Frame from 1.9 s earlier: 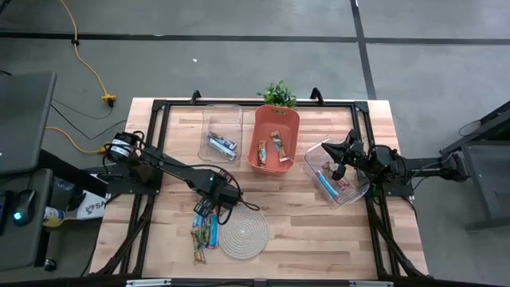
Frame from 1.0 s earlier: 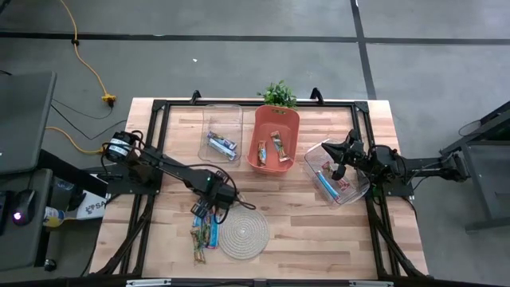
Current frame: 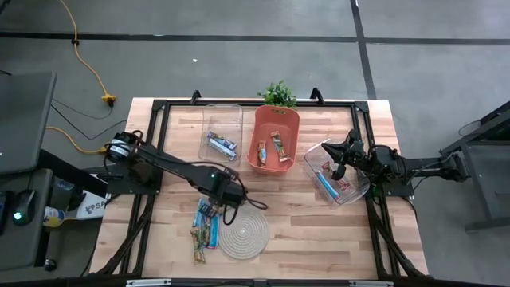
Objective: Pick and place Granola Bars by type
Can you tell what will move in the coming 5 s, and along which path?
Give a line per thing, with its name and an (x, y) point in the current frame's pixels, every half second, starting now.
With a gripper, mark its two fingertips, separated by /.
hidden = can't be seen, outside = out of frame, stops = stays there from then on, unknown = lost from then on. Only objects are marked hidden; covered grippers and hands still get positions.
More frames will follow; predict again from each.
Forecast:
teal and pink granola bar: hidden hidden (302, 180) (317, 159) (316, 148) (315, 151) (315, 154) (315, 157) (315, 159) (315, 161) (314, 164)
robot's left gripper: (226, 193)/(224, 197) (267, 197)/(266, 202) (309, 173)/(308, 178) (322, 154)/(323, 157) (320, 140)/(322, 143) (319, 146)/(321, 149) (316, 150)/(318, 153) (317, 157)/(319, 160) (321, 156)/(322, 160) (319, 156)/(321, 162) (319, 156)/(322, 165)

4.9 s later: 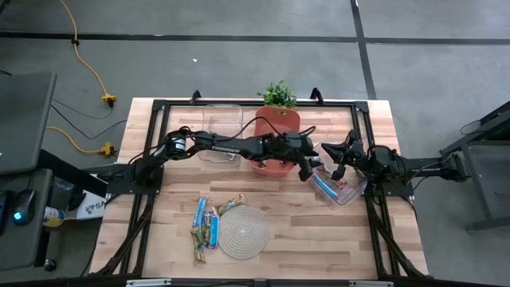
robot's left gripper: (319, 156)/(322, 164) (320, 156)/(323, 165) (313, 150)/(315, 160) (267, 151)/(270, 162) (235, 164)/(240, 174) (233, 182)/(238, 192) (227, 196)/(232, 204) (221, 198)/(225, 207) (220, 202)/(223, 211) stops

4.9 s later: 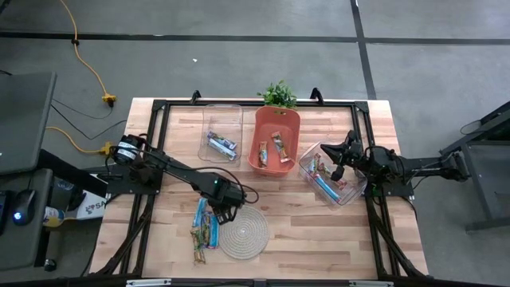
blue and gold granola bar: hidden hidden hidden (281, 208) (300, 194) (299, 136) (294, 121) (285, 136) (276, 151) (274, 155) (273, 156)
robot's left gripper: (219, 205)/(220, 209) (224, 205)/(226, 209) (240, 210)/(241, 215) (271, 208)/(271, 214) (298, 200)/(297, 208) (300, 134)/(303, 139) (277, 117)/(282, 118) (277, 130)/(282, 132) (267, 141)/(271, 142) (270, 142)/(274, 143) (271, 116)/(275, 119)

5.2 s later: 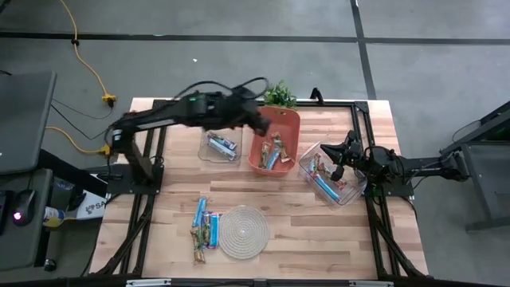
robot's left gripper: (255, 111)/(260, 114) (207, 135)/(213, 137) (199, 185)/(204, 186) (197, 203)/(202, 203) (197, 204)/(204, 205) (192, 200)/(203, 202) (199, 195)/(209, 198) (197, 197)/(208, 200) (199, 201)/(209, 204) (198, 203)/(207, 206) (199, 203)/(204, 205)

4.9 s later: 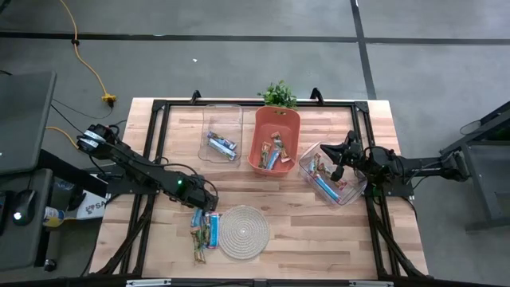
light blue granola bar: (198, 213) (201, 211) (209, 207) (227, 196) (236, 185) (271, 156) (278, 147) (273, 147) (269, 147) stops
robot's left gripper: (199, 203)/(205, 205) (202, 201)/(206, 202) (214, 189)/(217, 191) (233, 190)/(232, 194) (235, 176)/(233, 181) (275, 147)/(275, 151) (284, 128)/(287, 130) (273, 133)/(276, 134) (273, 139)/(278, 141) (275, 139)/(282, 142) (284, 110)/(292, 115)

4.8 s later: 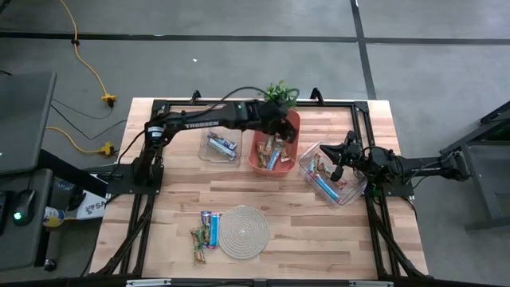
robot's left gripper: (284, 125)/(291, 129) (270, 103)/(278, 108) (226, 126)/(236, 133) (219, 162)/(229, 167) (194, 204)/(204, 205) (196, 230)/(206, 230) (191, 232)/(201, 231) (195, 227)/(204, 227) (192, 238)/(202, 237) stops

